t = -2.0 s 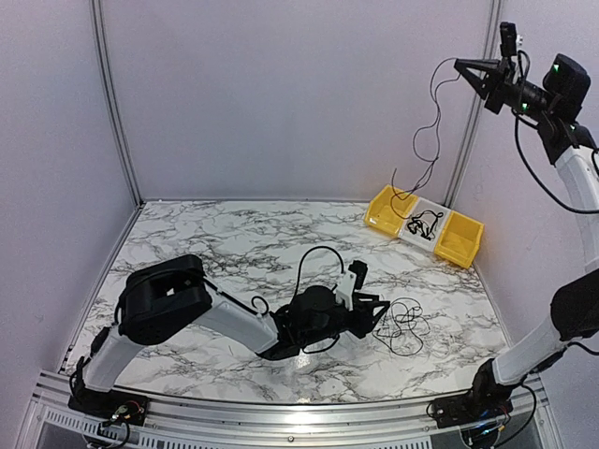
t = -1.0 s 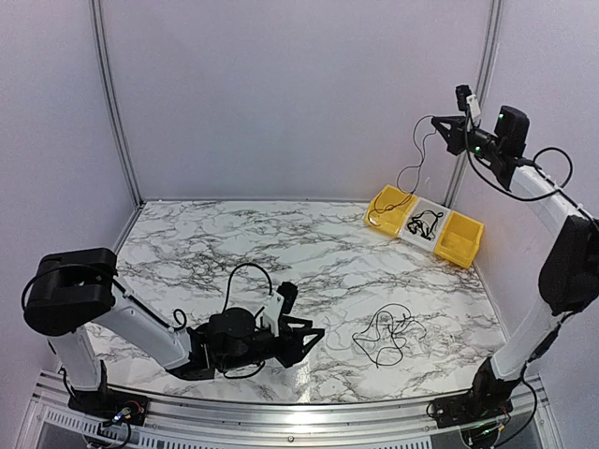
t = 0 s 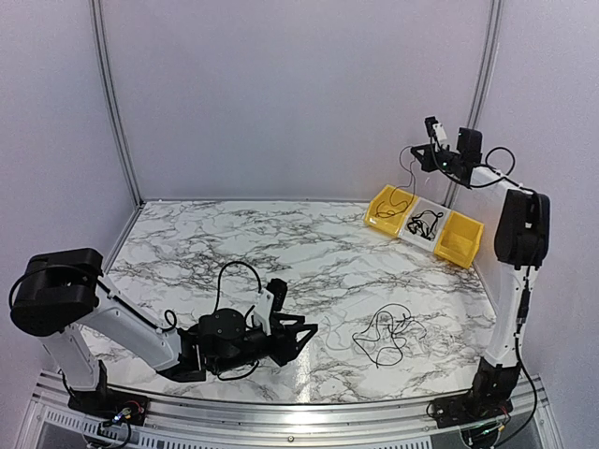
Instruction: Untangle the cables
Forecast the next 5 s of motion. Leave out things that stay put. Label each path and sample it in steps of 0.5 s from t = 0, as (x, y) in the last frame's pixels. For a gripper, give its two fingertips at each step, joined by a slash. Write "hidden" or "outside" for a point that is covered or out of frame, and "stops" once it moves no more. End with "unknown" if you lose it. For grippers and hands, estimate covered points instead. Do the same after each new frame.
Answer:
thin black cable: (400, 192) (394, 203) (390, 212) stops
long black cable: (387, 335) (387, 335) (387, 335) (387, 335) (387, 335) (387, 335) (387, 335) (387, 335) (387, 336) (390, 325) (394, 290)
robot's left gripper: (304, 320)/(317, 328) (304, 321)/(317, 329) (303, 321)/(316, 329) (303, 321)/(316, 328) (302, 322)/(316, 330) (302, 321)/(316, 330) (336, 321)/(352, 332) (336, 330)/(352, 337) (350, 317)/(366, 325) (370, 305)/(385, 311) (375, 309)/(384, 311)
robot's right gripper: (411, 151)/(411, 151) (401, 176)/(401, 176) (395, 198)/(395, 198) (393, 205)/(393, 205) (390, 208)/(395, 206) (403, 218)/(410, 213) (399, 287)/(402, 273) (398, 308)/(402, 295) (395, 313)/(395, 313) (390, 287)/(390, 287) (390, 243)/(390, 243)

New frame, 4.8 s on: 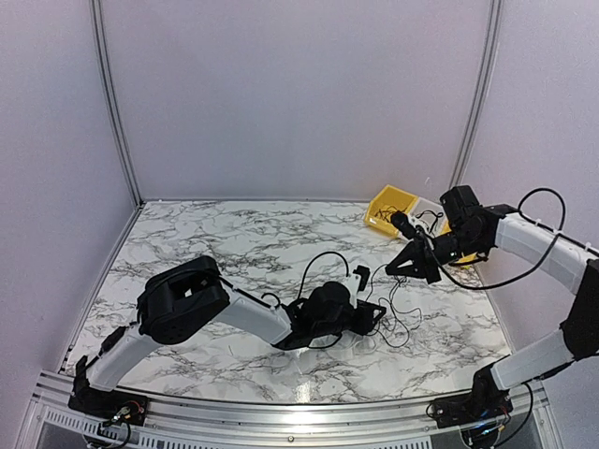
long black cable: (392, 311) (399, 245) (412, 207) (419, 159) (396, 164) (383, 210) (385, 222) (415, 175) (442, 167) (440, 180) (436, 194)
short black cable: (384, 321) (385, 311) (385, 303) (376, 303) (373, 305) (370, 313) (369, 318) stops
robot's left gripper: (374, 308)/(384, 311) (379, 310)/(386, 312) (379, 310)/(387, 312) (380, 310)/(385, 312) (370, 314)/(378, 317) (339, 305)/(352, 311) (319, 313)/(332, 320) (316, 316)/(328, 323) (313, 321)/(326, 327) (313, 326)/(325, 332) (311, 332)/(323, 338)
robot's right gripper: (387, 271)/(387, 271) (423, 156)/(423, 156) (441, 99)/(441, 99) (461, 28)/(461, 28) (435, 45)/(435, 45) (421, 106)/(421, 106) (411, 162)/(411, 162) (446, 97)/(446, 97) (476, 85)/(476, 85) (463, 143)/(463, 143) (445, 180)/(445, 180)

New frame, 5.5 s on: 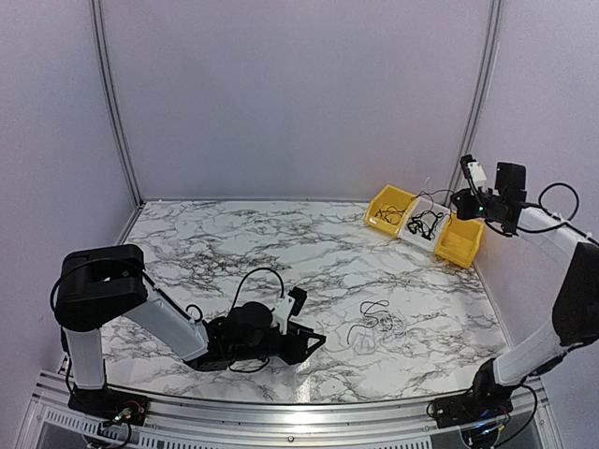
long black cable: (431, 209) (430, 208) (428, 207) (426, 206) (420, 210) (439, 196) (454, 237) (448, 201) (435, 164) (437, 176) (439, 192)
robot's right gripper: (452, 199)/(452, 199) (462, 223)/(462, 223) (460, 196)/(460, 196) (442, 197)/(442, 197) (433, 209)/(433, 209) (479, 126)/(479, 126) (478, 167)/(478, 167) (480, 118)/(480, 118) (481, 79)/(481, 79) (476, 96)/(476, 96) (465, 146)/(465, 146)

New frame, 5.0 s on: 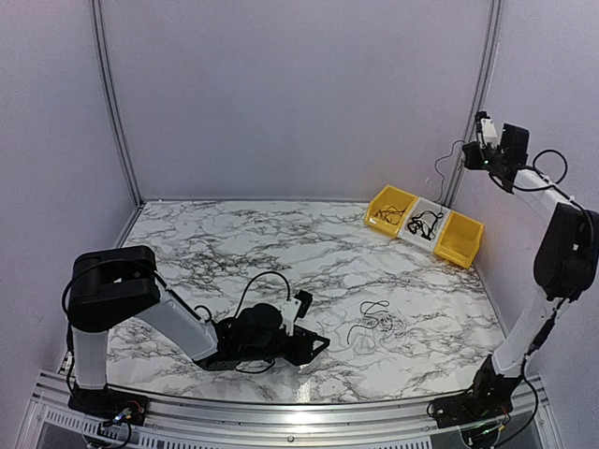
long black cable: (439, 193) (440, 180) (436, 186) (436, 189) (443, 190) (448, 198) (448, 203) (450, 195) (444, 175) (433, 168) (433, 181)
robot's left gripper: (316, 337)/(328, 343) (320, 337)/(333, 342) (320, 337)/(333, 343) (322, 337)/(335, 343) (324, 336)/(336, 341) (322, 336)/(334, 342) (323, 339)/(334, 345) (337, 293)/(351, 302) (304, 282)/(315, 293) (291, 283)/(302, 292) (296, 284)/(307, 295)
robot's right gripper: (464, 147)/(464, 147) (482, 103)/(482, 103) (478, 122)/(478, 122) (481, 114)/(481, 114) (492, 115)/(492, 115) (489, 115)/(489, 115) (464, 176)/(464, 176) (476, 135)/(476, 135) (474, 97)/(474, 97) (470, 90)/(470, 90) (463, 112)/(463, 112)

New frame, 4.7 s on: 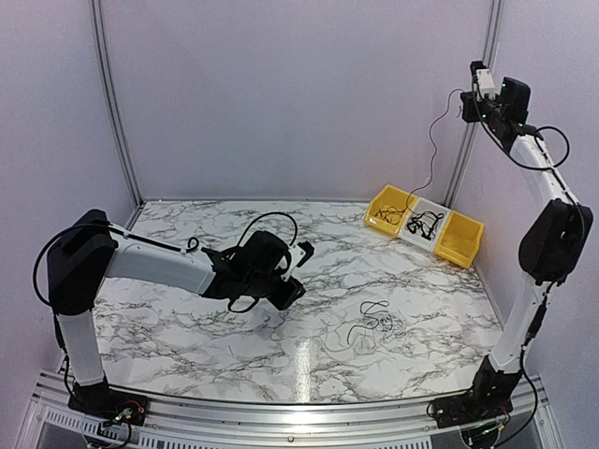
long black cable: (429, 170) (435, 188) (432, 200) (433, 203) (429, 210) (427, 213) (424, 219) (425, 221) stops
robot's left gripper: (292, 283)/(303, 293) (299, 286)/(310, 297) (304, 291)/(315, 304) (305, 291)/(316, 303) (304, 291)/(315, 304) (305, 296)/(316, 309) (307, 299)/(318, 312) (310, 302)/(321, 316) (311, 305)/(321, 320) stops
robot's right gripper: (463, 97)/(463, 97) (459, 151)/(459, 151) (453, 171)/(453, 171) (452, 174)/(452, 174) (432, 197)/(432, 197) (433, 200)/(433, 200) (417, 220)/(418, 219) (417, 206)/(428, 204) (413, 197)/(422, 196) (418, 215)/(418, 215) (417, 221)/(417, 221)

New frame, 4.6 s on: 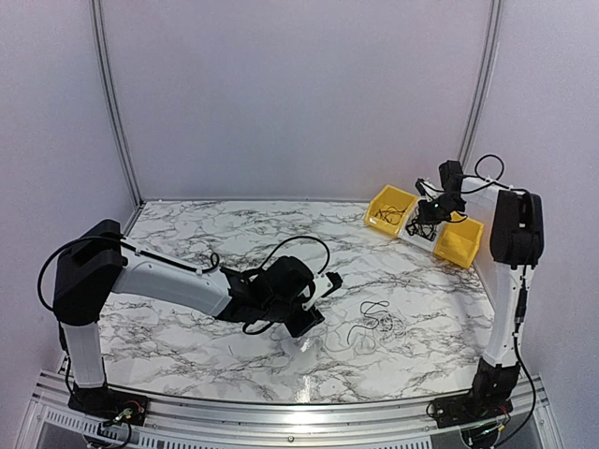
short black cable: (369, 318) (369, 318) (369, 318) (369, 318) (369, 318) (369, 318) (373, 300) (377, 242) (365, 156) (383, 157) (388, 168)
robot's left gripper: (312, 305)/(322, 320) (313, 308)/(323, 323) (310, 307)/(321, 322) (312, 303)/(324, 319) (304, 296)/(322, 308) (315, 295)/(333, 307) (340, 293)/(358, 303) (381, 295)/(395, 302) (372, 313)/(384, 318) (341, 272)/(359, 283) (292, 251)/(310, 257)
robot's right gripper: (417, 222)/(417, 222) (416, 220)/(416, 220) (418, 215)/(426, 214) (425, 225)/(434, 218) (388, 289)/(391, 276) (381, 306)/(383, 293) (380, 286)/(380, 286) (386, 221)/(386, 221) (398, 132)/(398, 132) (403, 143)/(403, 143) (406, 168)/(406, 168)

